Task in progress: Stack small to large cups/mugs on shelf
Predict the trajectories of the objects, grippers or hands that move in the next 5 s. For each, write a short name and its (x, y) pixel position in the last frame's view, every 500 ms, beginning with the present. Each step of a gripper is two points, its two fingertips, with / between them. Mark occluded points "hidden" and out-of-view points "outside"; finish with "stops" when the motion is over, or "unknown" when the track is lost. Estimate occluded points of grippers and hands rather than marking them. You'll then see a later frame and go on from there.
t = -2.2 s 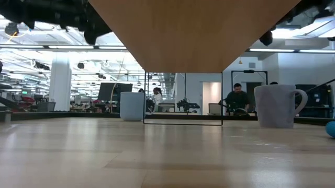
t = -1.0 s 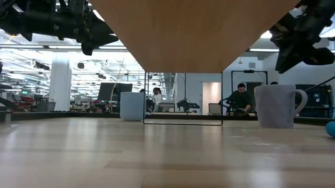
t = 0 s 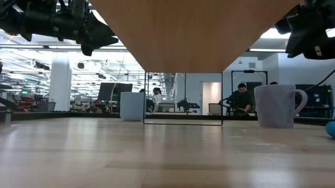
pale lavender mug: (278, 106) (278, 106) (278, 106) (278, 106) (278, 106) (278, 106) (276, 106) (274, 106) (272, 100) (269, 92) (268, 82)
robot's left gripper: (117, 40)/(118, 34) (117, 40)/(118, 34) (117, 40)/(118, 34) (117, 41)/(118, 35) (117, 42)/(118, 36) (117, 42)/(118, 36) (117, 45)/(117, 39) stops
robot's right gripper: (282, 51)/(284, 56) (282, 50)/(286, 57) (282, 46)/(289, 59) (287, 64)/(293, 73) (299, 82)/(308, 87) (293, 95)/(302, 97) (281, 95)/(290, 97) (281, 95)/(288, 97) (283, 96)/(286, 96) (282, 87)/(284, 88) (280, 71)/(282, 72)

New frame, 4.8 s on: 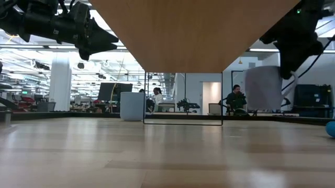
pale lavender mug: (267, 88) (268, 68) (271, 43) hidden hidden hidden hidden hidden hidden hidden hidden
robot's left gripper: (116, 46)/(117, 41) (116, 46)/(117, 41) (115, 48)/(117, 43) (113, 52)/(116, 48) (112, 55)/(115, 50) (109, 64)/(112, 60) stops
robot's right gripper: (278, 76)/(280, 77) (280, 55)/(282, 56) (287, 26)/(287, 29) outside outside outside outside outside outside outside outside

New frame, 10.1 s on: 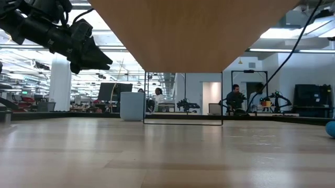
robot's left gripper: (109, 67)/(111, 63) (110, 64)/(113, 59) (110, 61)/(113, 56) (109, 62)/(113, 57) (110, 60)/(114, 55) (113, 46)/(117, 42) (120, 52)/(124, 52) (117, 71)/(120, 73) (122, 78)/(122, 80) (125, 78)/(123, 80) (127, 86)/(124, 89)
robot's right gripper: outside outside outside (224, 24)/(226, 26) (227, 36)/(229, 38) (224, 43)/(226, 45) stops

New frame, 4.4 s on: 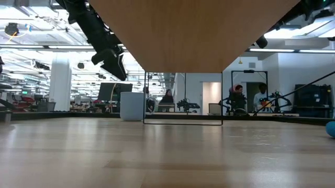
light blue mug: (133, 107) (132, 107) (132, 107) (130, 106) (125, 106) (111, 103) (96, 101) (83, 98) (74, 98) (69, 101) (69, 101)
robot's left gripper: (125, 78)/(123, 80) (126, 84)/(124, 87) (127, 91)/(124, 94) (126, 92)/(126, 92) (122, 94)/(122, 94) (114, 88)/(114, 88) (95, 76)/(95, 76) (75, 69)/(75, 69) (72, 66)/(72, 66) (54, 62)/(53, 61) (60, 67)/(57, 64)

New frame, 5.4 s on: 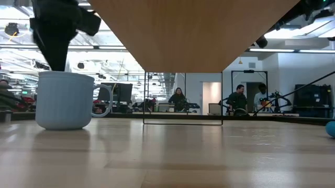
light blue mug: (69, 101) (69, 101) (69, 101) (69, 101) (69, 101) (67, 101) (61, 100) (57, 100) (57, 100) (49, 83) (45, 14)
robot's left gripper: (59, 73)/(60, 71) (55, 74)/(63, 71) (63, 73)/(71, 68) (62, 72)/(71, 68) (48, 73)/(56, 72) (40, 88)/(48, 88) (49, 90)/(50, 90) (50, 90)/(50, 90) (49, 90)/(50, 90) (45, 78)/(45, 78) (41, 17)/(41, 17)

